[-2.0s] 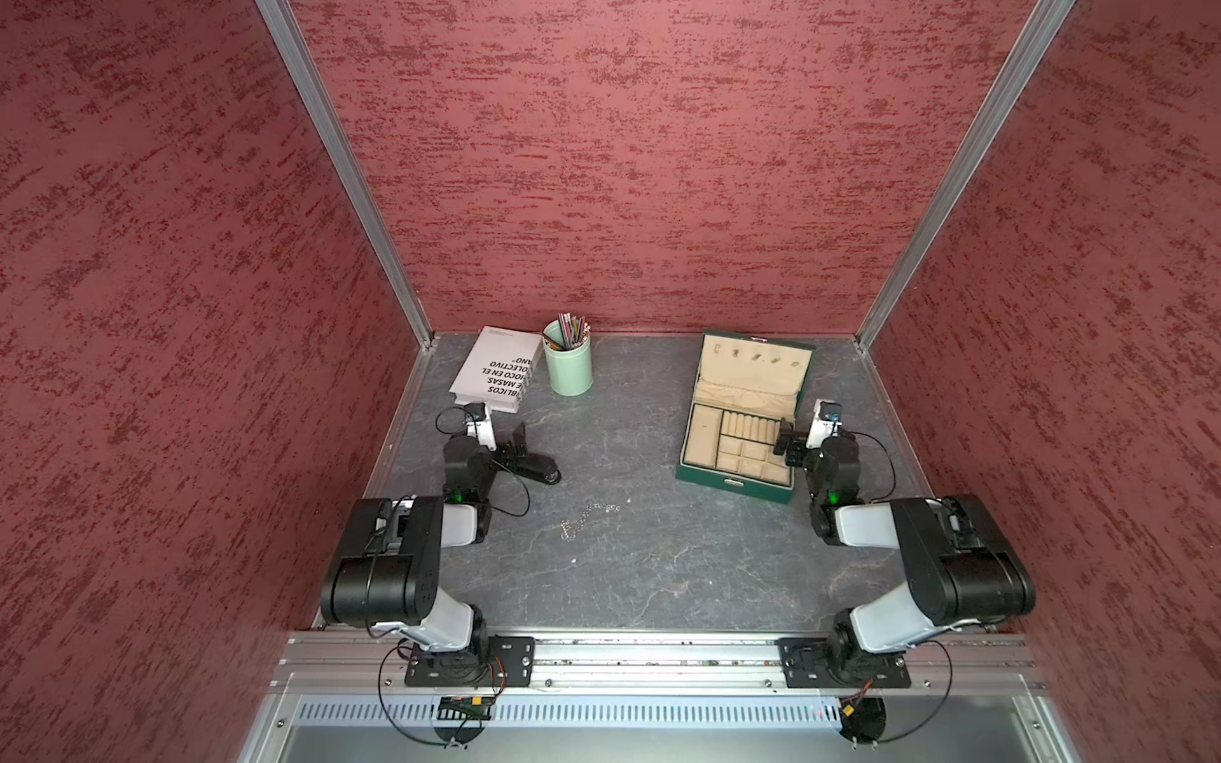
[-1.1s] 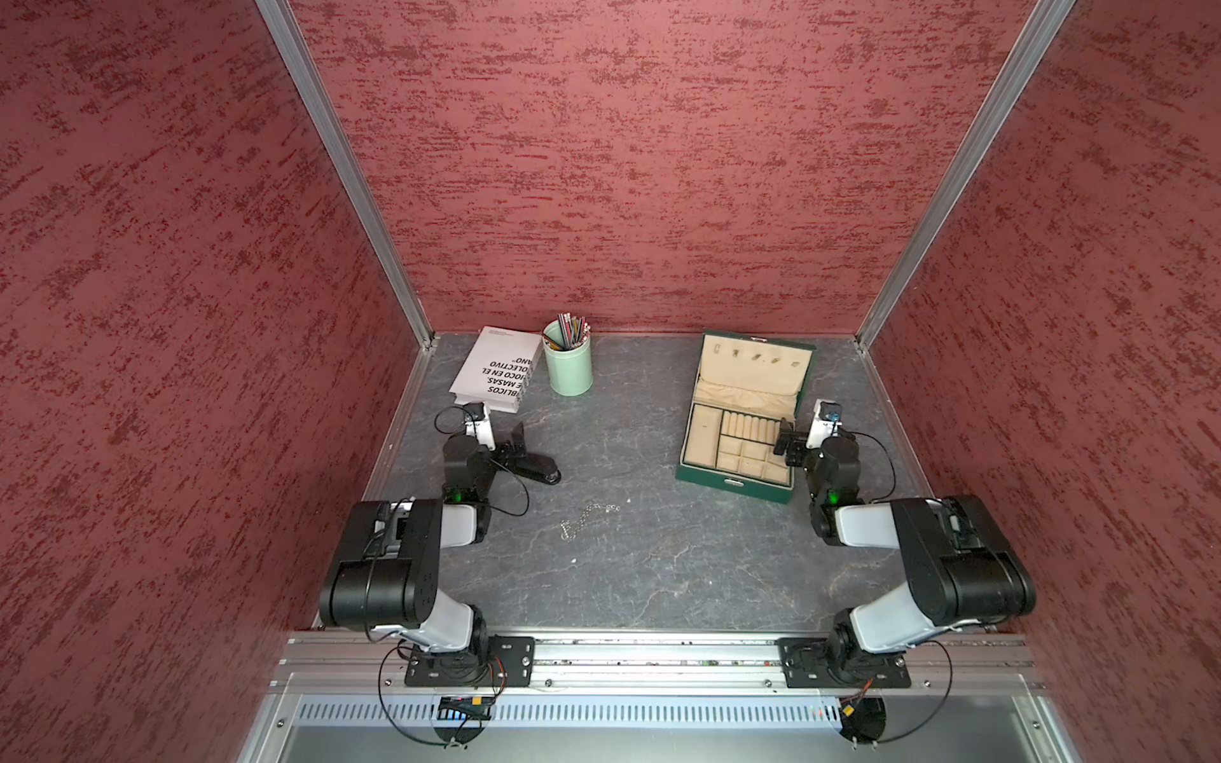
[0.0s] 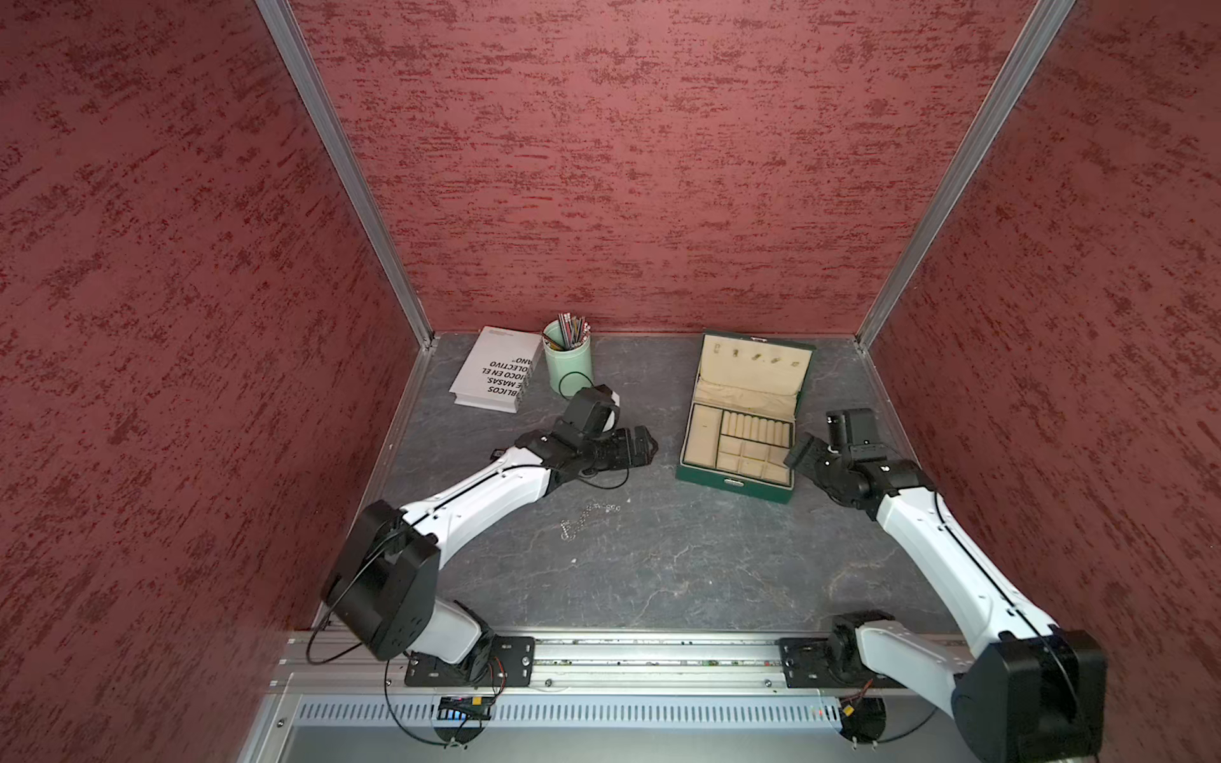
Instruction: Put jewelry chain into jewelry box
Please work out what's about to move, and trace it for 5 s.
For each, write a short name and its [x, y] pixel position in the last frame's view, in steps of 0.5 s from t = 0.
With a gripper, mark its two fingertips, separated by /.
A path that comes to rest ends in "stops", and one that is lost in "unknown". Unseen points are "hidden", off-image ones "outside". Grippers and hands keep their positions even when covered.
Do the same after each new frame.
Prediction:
green jewelry box: [744, 418] [744, 418] [744, 418] [728, 435] [711, 449] [700, 457] stops
robot's left gripper: [615, 455]/[656, 448] [658, 454]/[693, 446] [680, 459]/[699, 454] [667, 484]/[680, 482] [651, 513]/[664, 511] [630, 526]/[655, 521] [570, 497]/[619, 489] [544, 520]/[590, 509] [552, 523]/[577, 516] [559, 529]/[570, 525] [565, 528]/[566, 528]
robot's right gripper: [792, 452]/[829, 477] [787, 466]/[806, 479] [786, 471]/[795, 477] [777, 485]/[783, 489] [763, 509]/[770, 511] [747, 510]/[763, 516] [759, 462]/[793, 473] [731, 469]/[769, 473] [713, 480]/[750, 479] stops

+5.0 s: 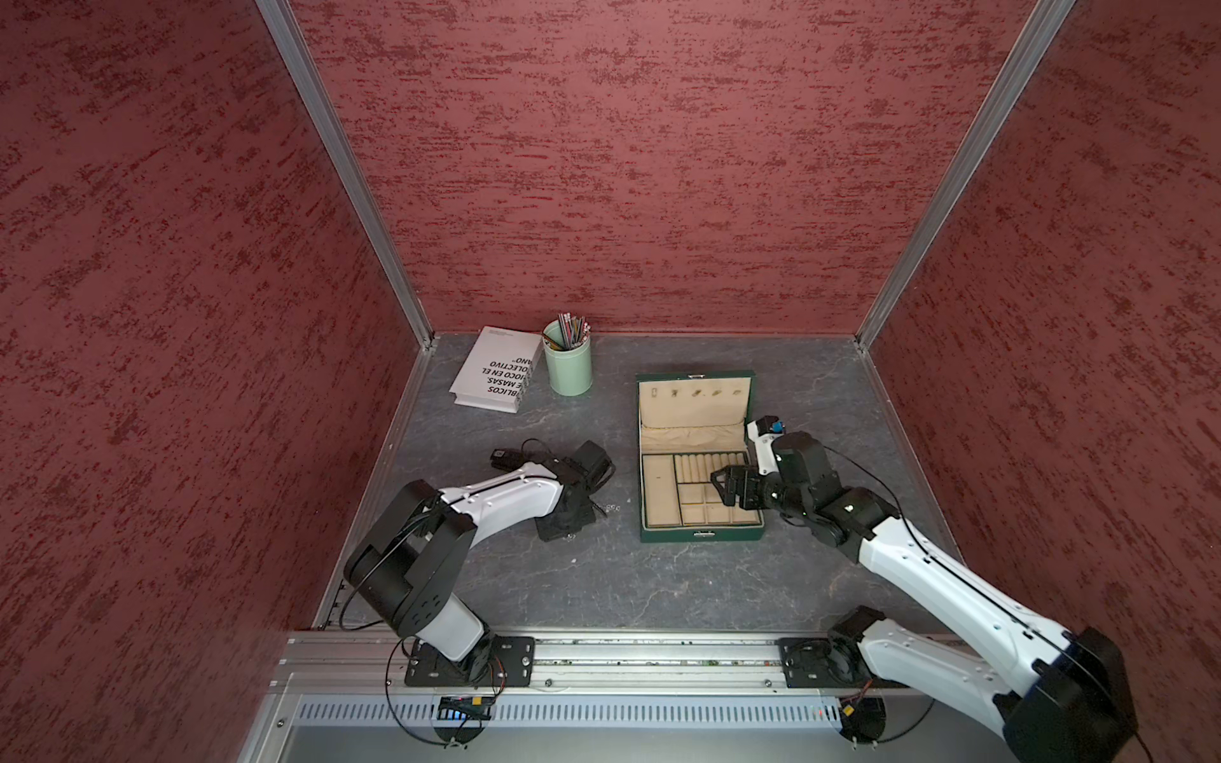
thin silver jewelry chain: [605, 507] [598, 501] [592, 490] [603, 484] [608, 480] [612, 479] stops
robot's left gripper: [565, 528]/[566, 528] [567, 496]/[569, 496] [583, 458]/[585, 459] [599, 449]/[601, 449] [606, 443]/[608, 443] [612, 441]/[614, 441] stops
robot's right gripper: [711, 478]/[748, 476] [713, 474]/[751, 471] [683, 465]/[711, 452] [637, 488]/[652, 467] [607, 496]/[617, 476] [603, 483]/[614, 468] [608, 483]/[619, 466] [611, 479]/[620, 466] [616, 473]/[622, 464] stops

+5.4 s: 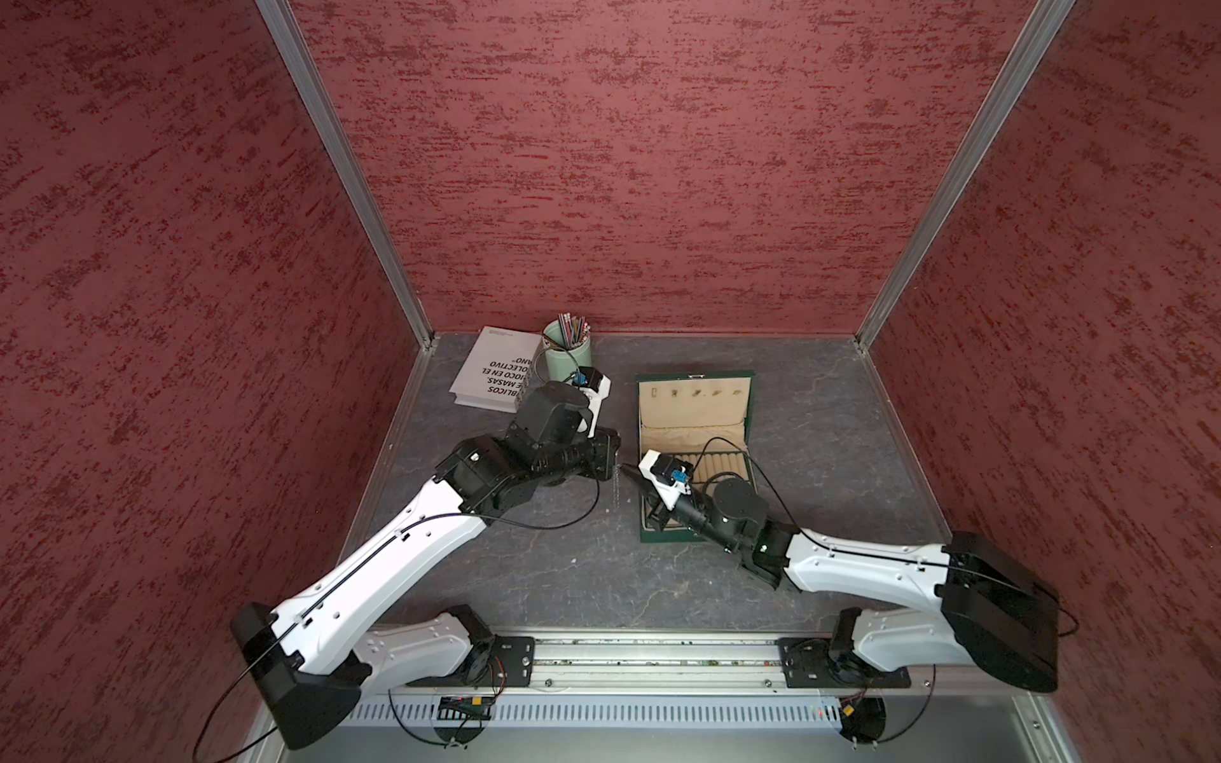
thin silver jewelry chain: [622, 479] [632, 479] [647, 462] [673, 451] [702, 441] [725, 437] stops
robot's left gripper: [618, 442]/[619, 442] [603, 439]/[637, 446] [593, 433]/[642, 443] [590, 411]/[637, 418] [600, 421]/[632, 408] [644, 429]/[663, 406] [657, 422]/[671, 398] [659, 416]/[672, 391] [664, 412]/[677, 386] [667, 412]/[676, 392] [668, 416]/[676, 398]
robot's right gripper: [621, 469]/[622, 468] [636, 468]/[637, 467] [658, 451]/[659, 450] [693, 438]/[693, 438] [719, 424]/[720, 423] [735, 418]/[736, 418] stops

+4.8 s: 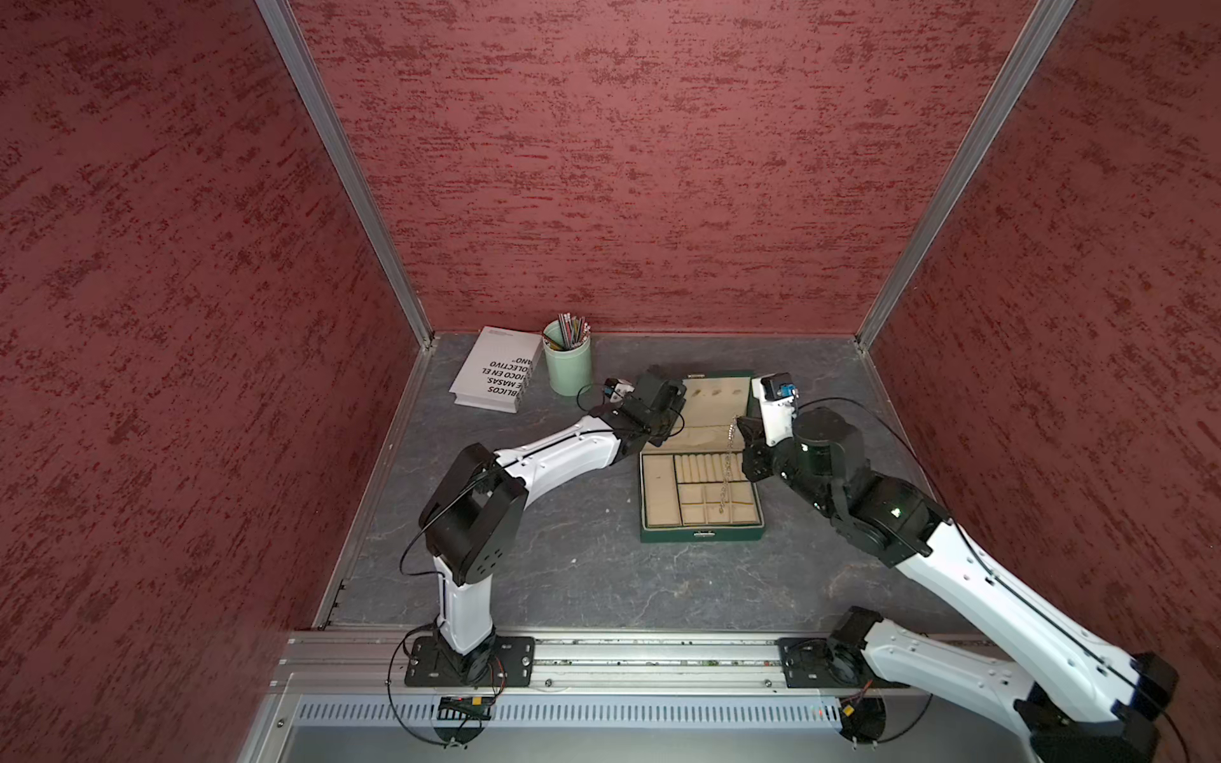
thin silver jewelry chain: [731, 441] [727, 437] [724, 434] [718, 428] [707, 416] [702, 412] [701, 413] [702, 414] [702, 414] [694, 404] [685, 392]
robot's left gripper: [667, 415]/[676, 397] [670, 416]/[677, 399] [664, 421]/[676, 398] [648, 406]/[666, 383] [649, 396]/[682, 403] [683, 406]/[706, 444] [696, 416]/[711, 447] [701, 425]/[708, 440] [703, 429]/[706, 436] [695, 421]/[695, 422] [668, 393]/[668, 393]
robot's right gripper: [740, 421]/[741, 421] [740, 421]/[741, 421] [738, 419]/[739, 419] [728, 409]/[730, 408] [717, 399]/[718, 399] [713, 398]/[714, 397] [713, 400]/[714, 400] [715, 400]/[716, 399] [715, 399]/[716, 399] [713, 396]/[714, 395] [697, 384]/[698, 383]

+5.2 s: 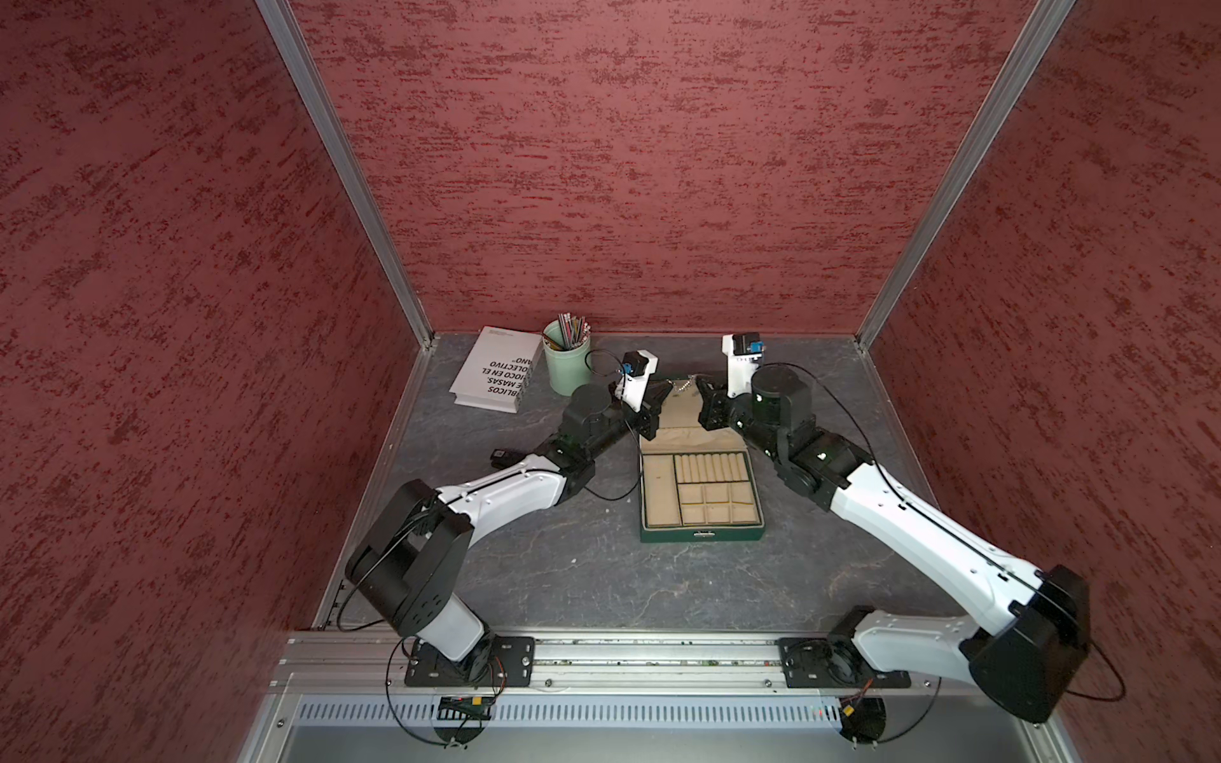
robot's right gripper: [700, 378]/[701, 378] [706, 368]/[706, 368] [704, 371]/[705, 371] [702, 385]/[703, 385] [702, 385]/[703, 385] [706, 378]/[707, 378] [706, 386]/[707, 387] [708, 398]/[709, 398] [687, 410]/[706, 411] [678, 416]/[690, 416] [674, 411]/[684, 410]

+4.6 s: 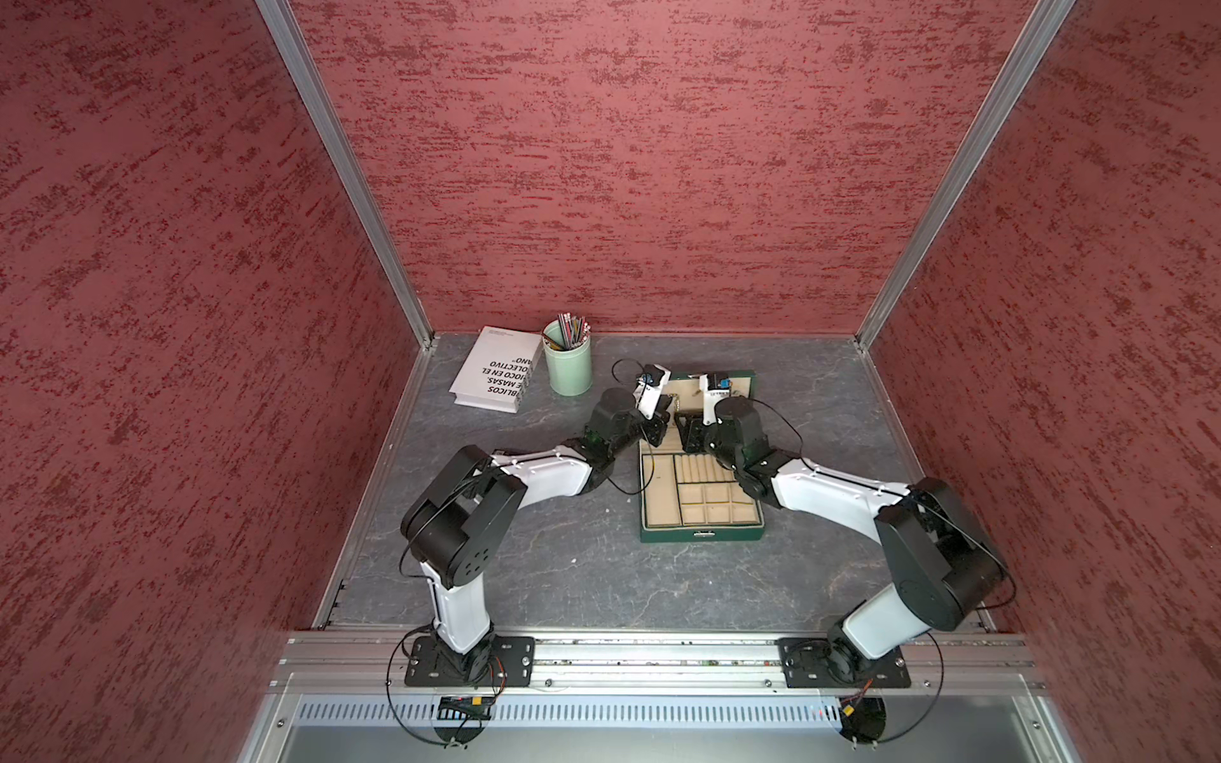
robot's left gripper: [670, 399]/[670, 399] [668, 399]/[669, 400] [668, 401]/[668, 401] [668, 400]/[668, 401] [670, 391]/[671, 391] [670, 387]/[670, 387] [668, 380]/[673, 382] [663, 379]/[683, 390] [653, 369]/[694, 391] [631, 374]/[674, 386] [619, 373]/[661, 379]

